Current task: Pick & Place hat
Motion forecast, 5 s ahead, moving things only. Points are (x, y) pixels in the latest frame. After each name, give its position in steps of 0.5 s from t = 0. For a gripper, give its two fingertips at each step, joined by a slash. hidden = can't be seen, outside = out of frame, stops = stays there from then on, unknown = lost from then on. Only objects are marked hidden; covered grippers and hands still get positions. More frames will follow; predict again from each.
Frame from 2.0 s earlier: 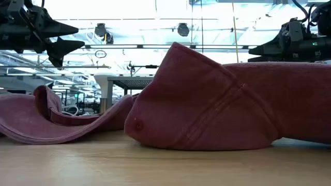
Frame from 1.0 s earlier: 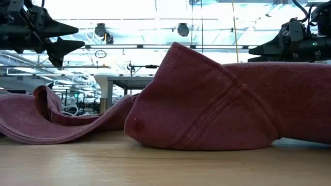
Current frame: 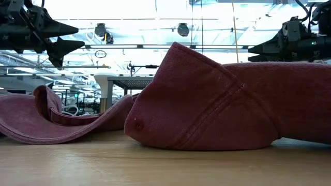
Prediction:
robot's right gripper: (246, 54)/(246, 62) (246, 50)/(248, 58) (242, 34)/(251, 41) (234, 19)/(244, 27) (222, 32)/(234, 39) (229, 57)/(245, 60) (244, 61)/(261, 62) (264, 69)/(283, 69) (276, 77)/(296, 76) (279, 97)/(299, 96) (282, 111)/(302, 110)

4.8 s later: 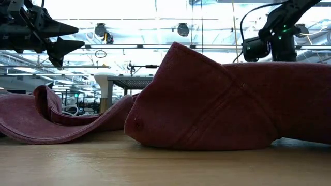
dark baseball cap: hidden hidden hidden hidden (251, 73) (237, 59) (224, 46) (210, 31) (196, 19) (177, 20) (164, 16)
robot's left gripper: (84, 44)/(78, 31) (84, 44)/(78, 31) (84, 44)/(78, 31) (84, 44)/(78, 31) (84, 44)/(78, 31) (84, 44)/(78, 31) (84, 44)/(78, 31) (84, 44)/(78, 31) (84, 43)/(78, 31) (84, 36)/(77, 21) (81, 15)/outside
robot's right gripper: (283, 106)/(303, 104) (279, 116)/(299, 115) (282, 116)/(283, 116) (264, 98)/(264, 98) (258, 74)/(258, 74) (249, 54)/(249, 54) (238, 41)/(239, 41) (230, 22)/(230, 22) (215, 13)/(215, 13) (197, 14)/(197, 13) (185, 6)/(185, 6)

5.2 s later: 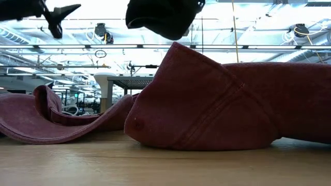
dark baseball cap: (162, 14) (163, 7) (165, 0) hidden hidden (170, 0) (164, 1) (145, 7) (141, 12) (145, 11) (161, 17)
robot's left gripper: (82, 5)/outside outside outside outside outside outside outside outside outside outside outside
robot's right gripper: (185, 2)/(185, 2) outside outside outside outside outside outside outside outside outside outside

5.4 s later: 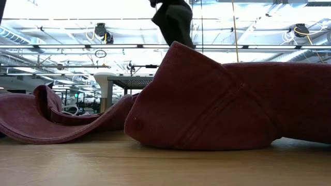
dark baseball cap: (175, 24) (175, 42) (175, 53) (176, 63) (175, 73) (174, 80) stops
robot's left gripper: outside (180, 17)/(180, 17) (178, 32)/(178, 32) (173, 45)/(173, 45) (169, 52)/(169, 53) (167, 65)/(167, 65) (163, 65)/(164, 66) (157, 67)/(163, 67) (154, 60)/(163, 58) (170, 48)/(172, 41) (178, 52)/(178, 45)

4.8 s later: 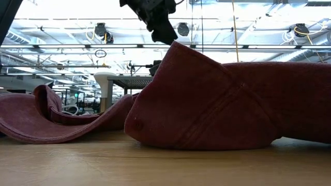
robot's left gripper: (175, 46)/(175, 39) (180, 63)/(181, 57) (182, 66)/(185, 62) (183, 44)/(185, 34) (171, 8)/outside outside outside outside outside outside outside
robot's right gripper: outside outside outside outside outside outside outside outside/(280, 13) outside/(327, 66) outside outside

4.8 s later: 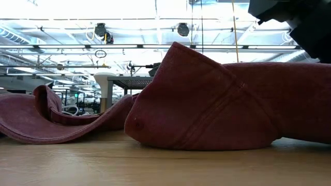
dark baseball cap: hidden hidden hidden (280, 40) (254, 30) hidden hidden hidden hidden hidden hidden
robot's right gripper: outside outside outside (295, 15)/(294, 16) (251, 14)/(251, 14) outside outside outside outside outside outside

